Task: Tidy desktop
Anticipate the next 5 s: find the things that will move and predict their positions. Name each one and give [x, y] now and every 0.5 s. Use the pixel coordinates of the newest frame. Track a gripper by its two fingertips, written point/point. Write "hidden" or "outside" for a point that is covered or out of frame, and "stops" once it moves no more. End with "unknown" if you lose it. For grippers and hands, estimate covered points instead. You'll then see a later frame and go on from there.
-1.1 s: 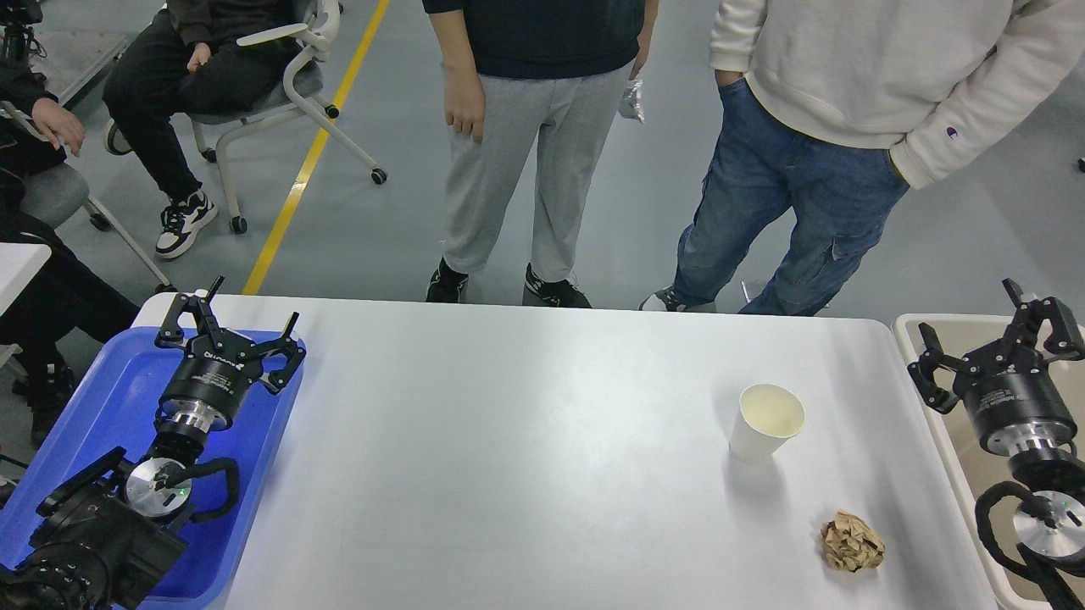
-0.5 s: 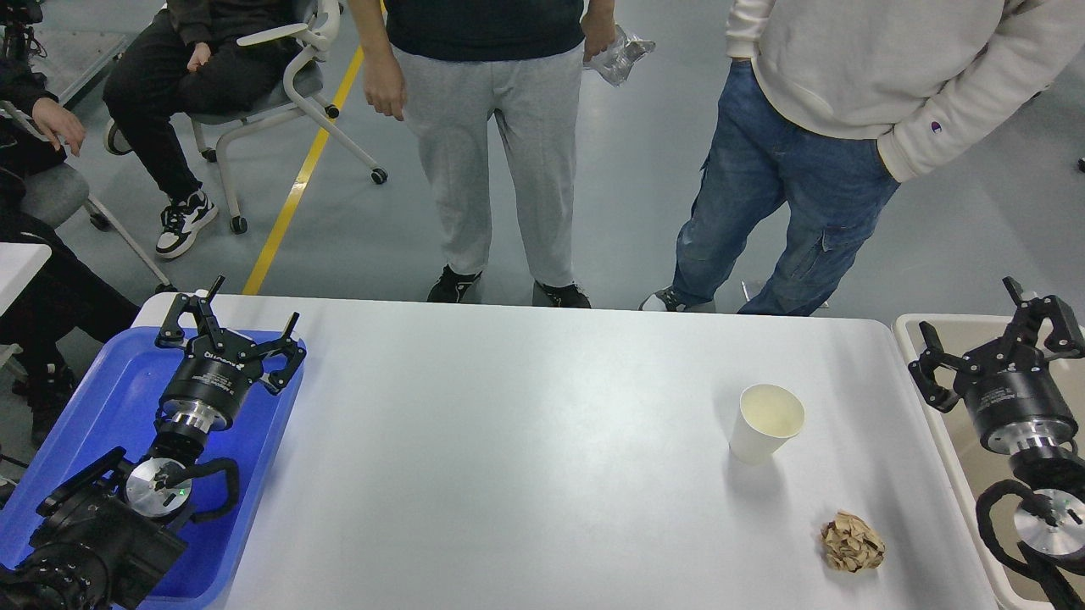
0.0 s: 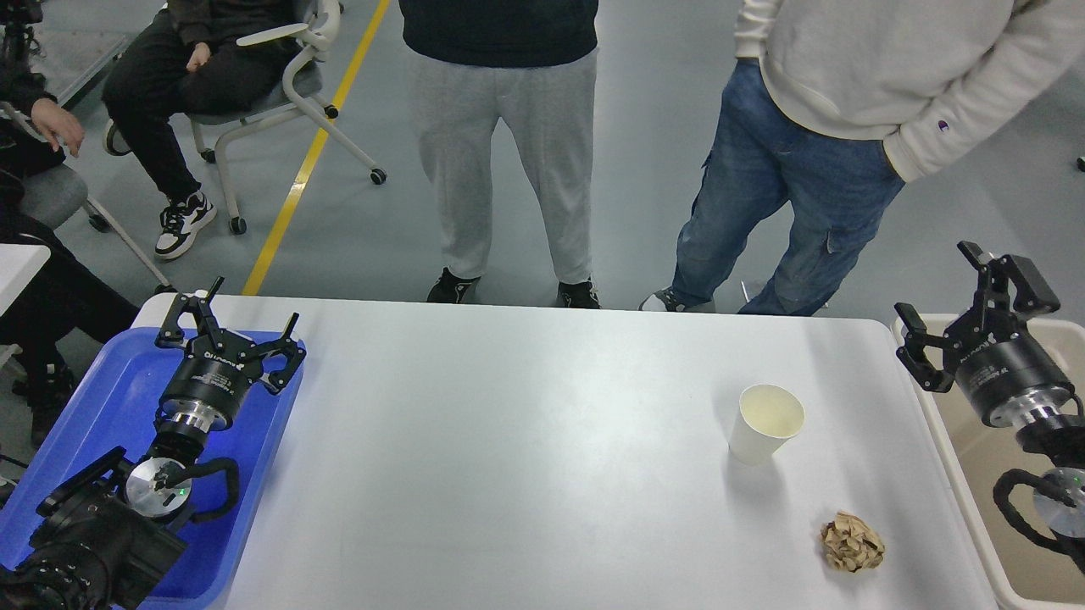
white paper cup: [765, 424] [765, 424] [765, 424] [765, 424] [765, 424] [764, 424] [761, 418] [760, 411] [799, 358] [847, 307] [875, 285]
robot's right gripper: [971, 239]/[910, 293] [918, 226]/[903, 286] [788, 313]/[828, 342] [757, 379]/[811, 387] [759, 397]/[813, 400] [773, 400]/[778, 400] [774, 397]/[774, 397] [774, 392]/[774, 392] [815, 332]/[815, 332] [861, 281]/[861, 281] [887, 262]/[887, 262]

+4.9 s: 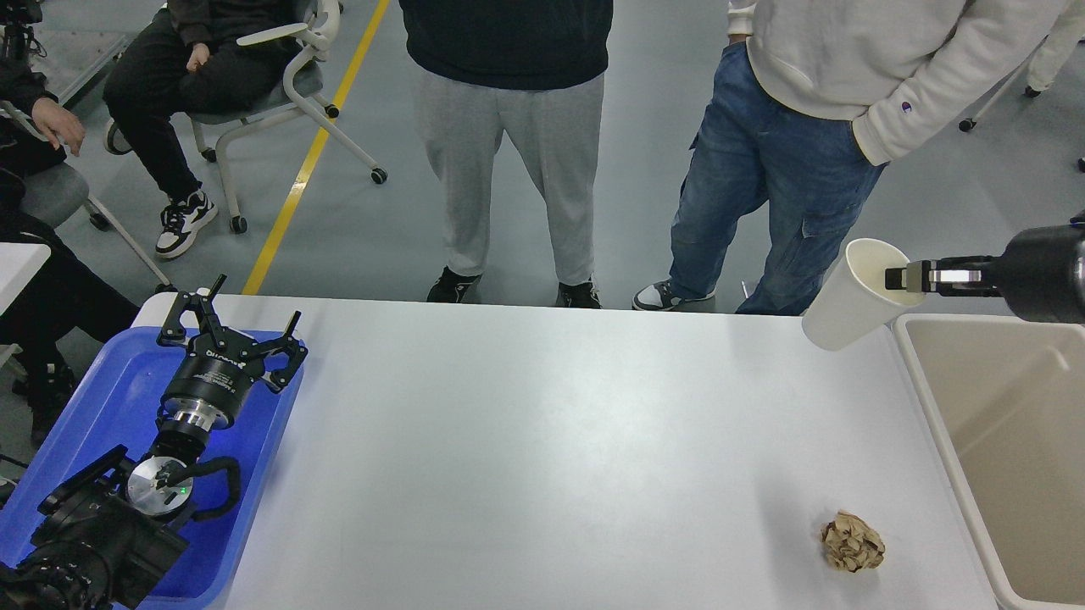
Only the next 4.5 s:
white paper cup: [861, 293] [954, 239] [1052, 277] [1069, 388] [1080, 441] [1080, 454] hidden hidden hidden hidden
robot's right gripper: [877, 269]/[877, 269] [996, 228]/[996, 228] outside outside outside outside outside outside/[1068, 458] [1052, 321]/[1008, 377] [971, 232]/[904, 278]

